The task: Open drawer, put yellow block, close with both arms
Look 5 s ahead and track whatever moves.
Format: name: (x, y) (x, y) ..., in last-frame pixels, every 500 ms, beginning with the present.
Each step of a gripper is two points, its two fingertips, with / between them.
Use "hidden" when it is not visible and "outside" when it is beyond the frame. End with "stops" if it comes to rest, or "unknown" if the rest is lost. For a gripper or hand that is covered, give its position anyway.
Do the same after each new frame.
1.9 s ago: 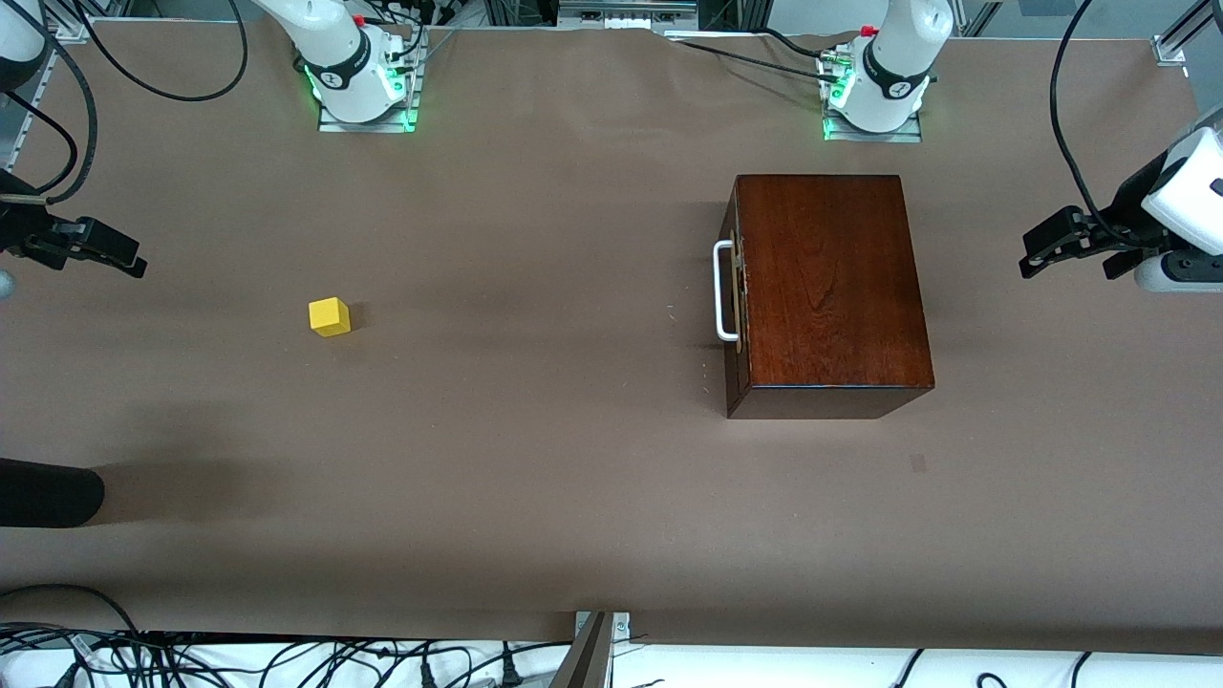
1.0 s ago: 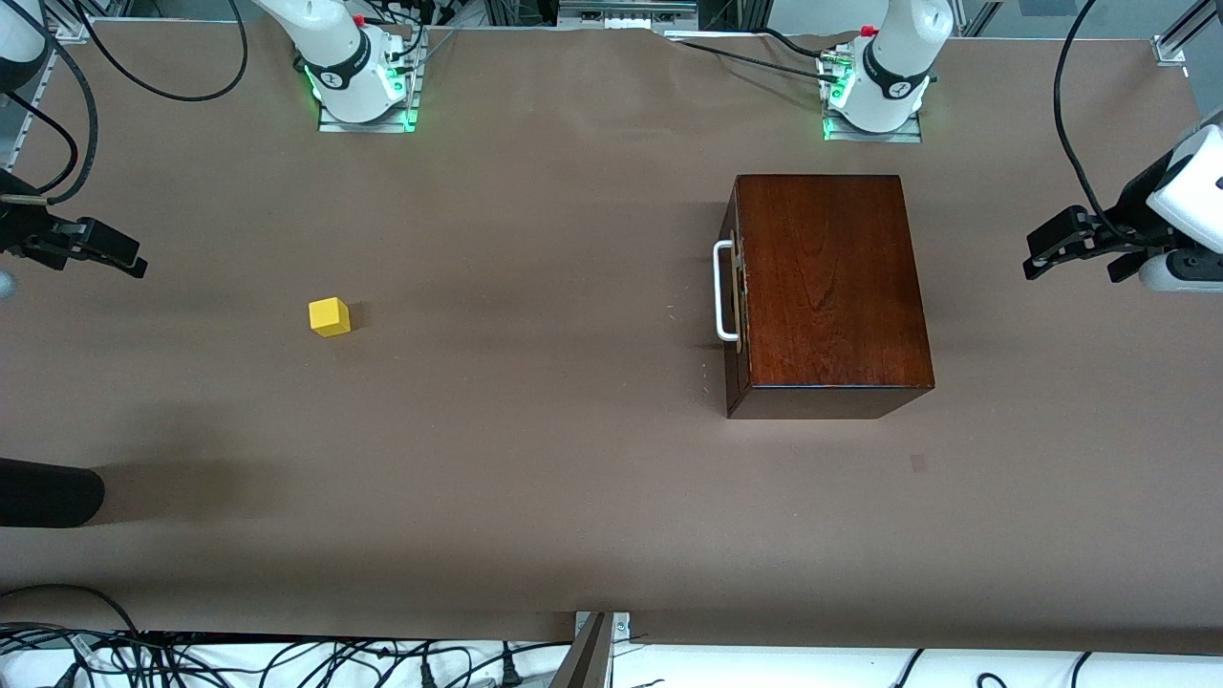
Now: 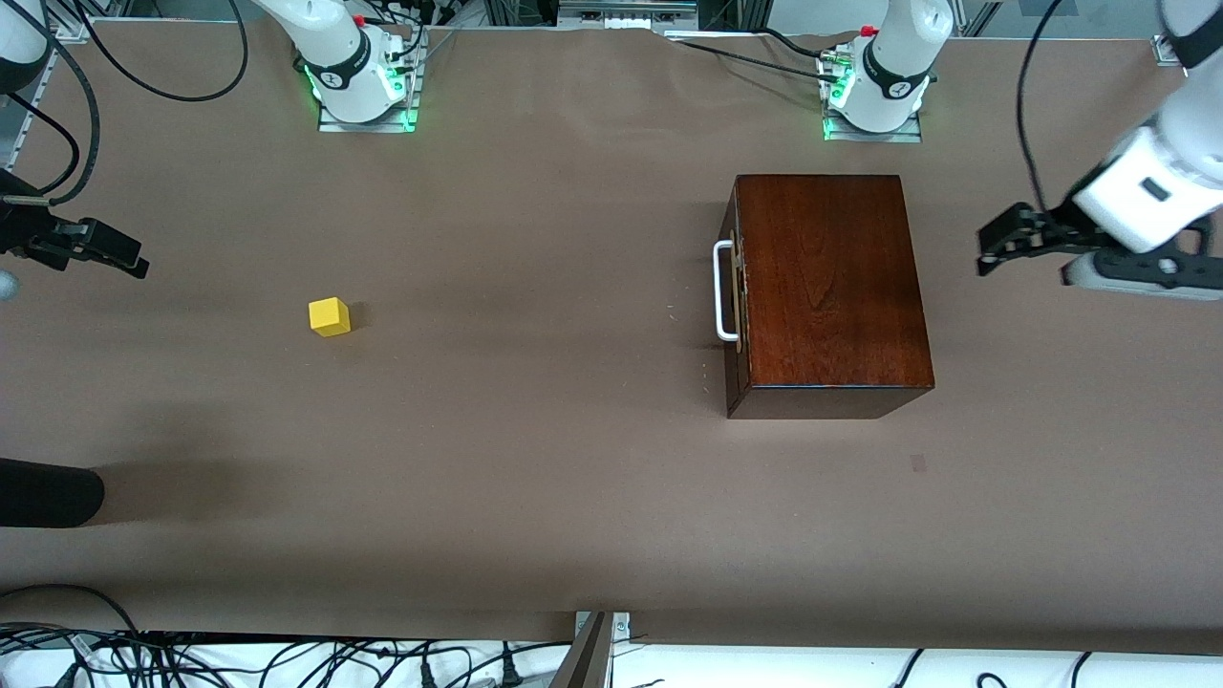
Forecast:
wooden drawer with white handle: (804, 292) (804, 292) (804, 292) (804, 292) (804, 292) (804, 292) (804, 292) (797, 292) (775, 292) (744, 292) (714, 292)
robot's left gripper: (982, 268)/(1061, 276) (847, 251)/(922, 259) (695, 218)/(764, 216) (655, 253)/(716, 251) (667, 276)/(723, 276) (670, 287)/(724, 288) (667, 294)/(720, 296) (661, 298)/(714, 298) (630, 297)/(683, 296) (602, 298)/(654, 296) (571, 297)/(623, 296)
robot's right gripper: (69, 264)/(142, 271) (69, 264)/(142, 271) (69, 264)/(142, 271) (69, 264)/(142, 271) (79, 264)/(152, 271) (170, 287)/(235, 287) (215, 296)/(275, 288) (243, 306)/(299, 293) (271, 317)/(323, 302) (291, 330)/(340, 312) (301, 335)/(348, 317)

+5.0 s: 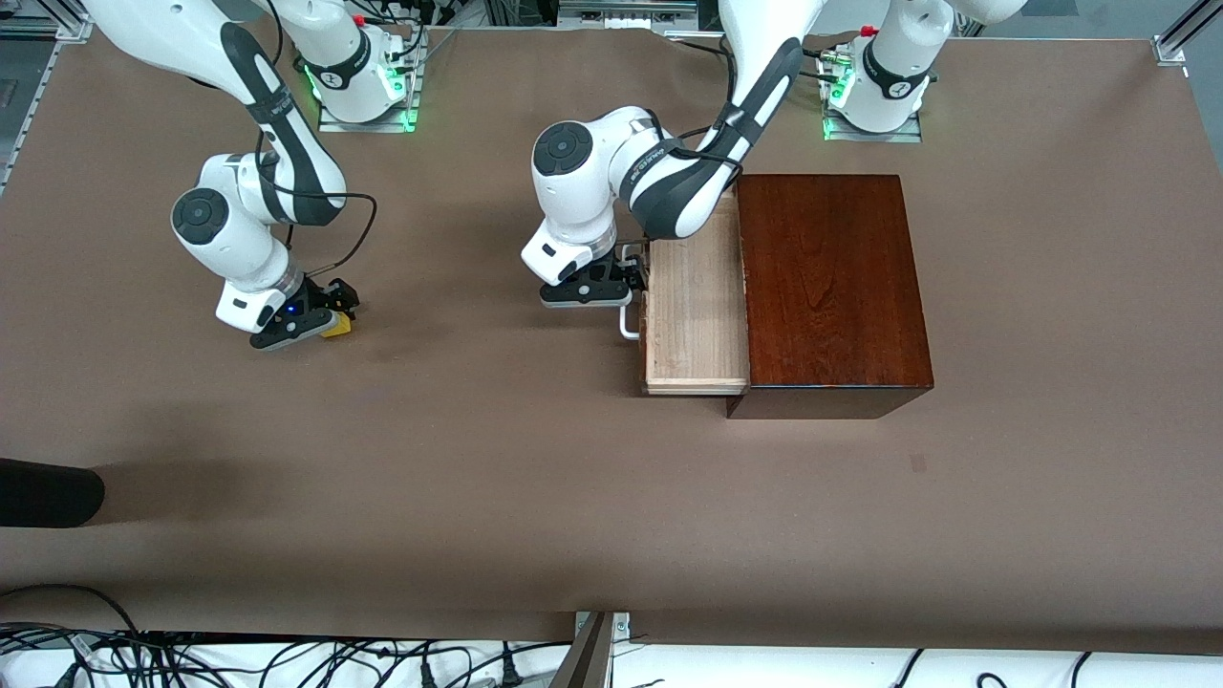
yellow block: (331, 317) (331, 319) (331, 319) (305, 323) (323, 316) (372, 302) (421, 288) (489, 270) hidden (644, 262) (667, 268)
robot's left gripper: (572, 297)/(624, 296) (561, 297)/(613, 295) (556, 291)/(609, 290) (583, 258)/(641, 255) (668, 278)/(735, 270) (828, 267)/(904, 264) (953, 260)/(1031, 261) (990, 262)/(1064, 260) (1014, 265)/(1088, 260) (1023, 269)/(1096, 263) (1024, 276)/(1096, 269)
robot's right gripper: (300, 335)/(348, 317) (307, 334)/(350, 318) (316, 333)/(343, 323) (294, 338)/(324, 326) (269, 339)/(302, 325) (302, 328)/(338, 313) (393, 302)/(428, 284) (465, 283)/(499, 262) (581, 261)/(608, 236) (634, 274)/(654, 244) (664, 285)/(678, 256)

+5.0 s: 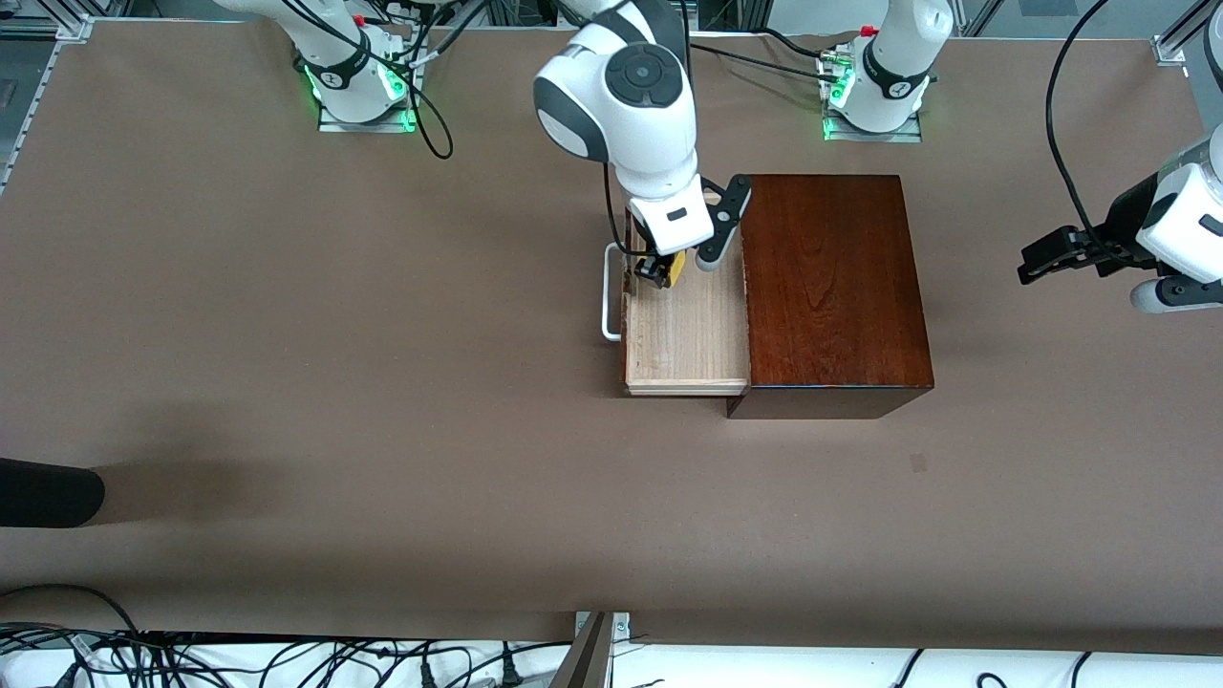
robot's left gripper: (1024, 275)/(1096, 268) (1023, 278)/(1095, 271) (1023, 280)/(1094, 273) (1024, 280)/(1096, 273) (1025, 280)/(1096, 273) (1031, 281)/(1103, 273) (1032, 281)/(1104, 273) (1010, 300)/(1078, 294) (958, 290)/(1025, 282) (796, 259)/(860, 234) (640, 253)/(695, 218)
robot's right gripper: (663, 285)/(677, 255) (675, 285)/(686, 257) (682, 289)/(690, 262) (676, 290)/(681, 263) (675, 288)/(679, 261) (671, 294)/(679, 248) (649, 272)/(661, 221) (525, 318)/(558, 263) (428, 358)/(475, 306) (286, 354)/(348, 310) (186, 293)/(261, 274)

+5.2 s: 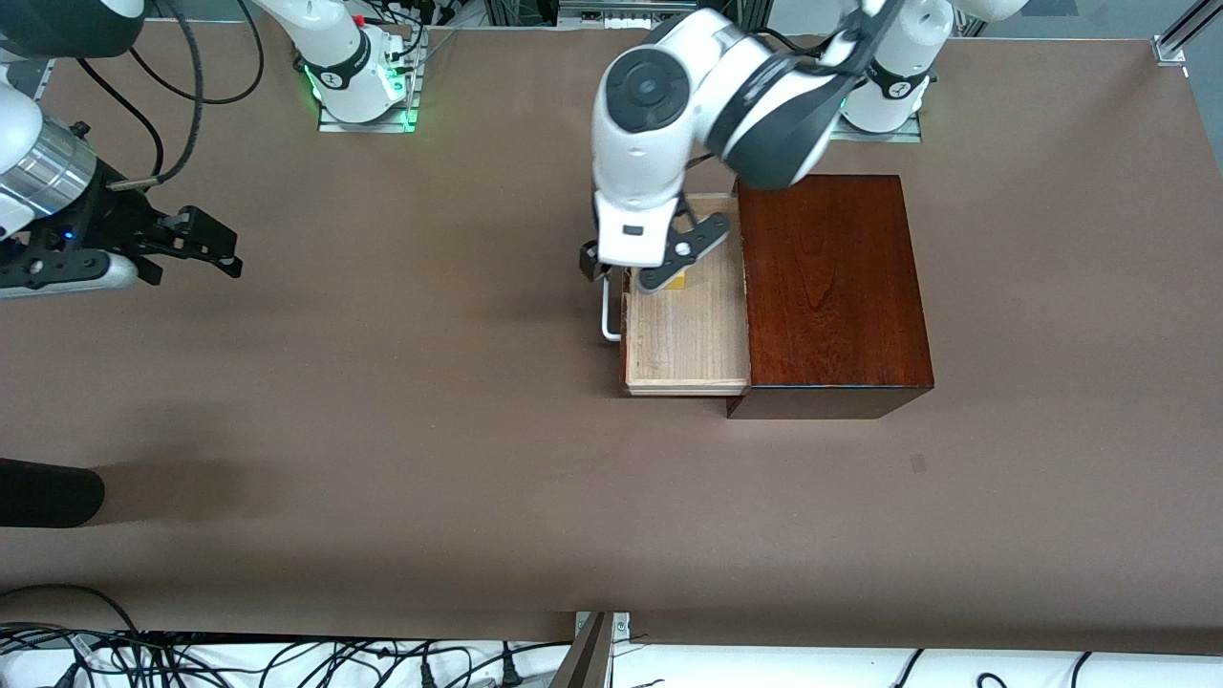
yellow block: (669, 268) (669, 268) (670, 268) (672, 269) (678, 270) (698, 271) (717, 271) hidden hidden hidden hidden
wooden drawer with white handle: (694, 292) (694, 292) (696, 292) (698, 292) (706, 293) (727, 294) (751, 294) (804, 292) stops
robot's left gripper: (602, 272)/(651, 234) (560, 280)/(583, 258) (576, 275)/(577, 274) (593, 292)/(593, 291) (607, 294)/(607, 293) (625, 297)/(625, 297) (647, 301)/(648, 300) (709, 320)/(710, 319) (710, 314)/(711, 314) (715, 309)/(746, 289) (854, 293)/(915, 268)
robot's right gripper: (162, 278)/(236, 272) (134, 252)/(202, 265) (105, 238)/(171, 255) (107, 240)/(172, 257) (100, 243)/(168, 260) (97, 238)/(168, 253) stops

